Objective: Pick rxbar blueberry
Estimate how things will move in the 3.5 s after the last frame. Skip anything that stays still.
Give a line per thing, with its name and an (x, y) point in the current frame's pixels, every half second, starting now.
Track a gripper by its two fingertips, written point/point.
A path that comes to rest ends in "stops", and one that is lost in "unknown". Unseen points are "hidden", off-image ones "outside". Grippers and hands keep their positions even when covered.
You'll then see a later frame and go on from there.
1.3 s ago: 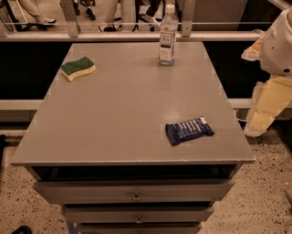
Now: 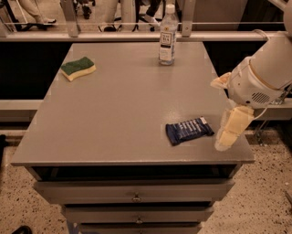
dark blue snack bar: (189, 131) (189, 131) (189, 131) (189, 130) (189, 128) (189, 113) (186, 95) (182, 81)
robot gripper: (220, 149)/(211, 85) (208, 151)/(201, 90) (199, 153)/(195, 96) (194, 148)/(192, 104) (188, 134)/(188, 115) (188, 119)/(189, 102) (184, 99)/(187, 84) (181, 85)/(185, 71)

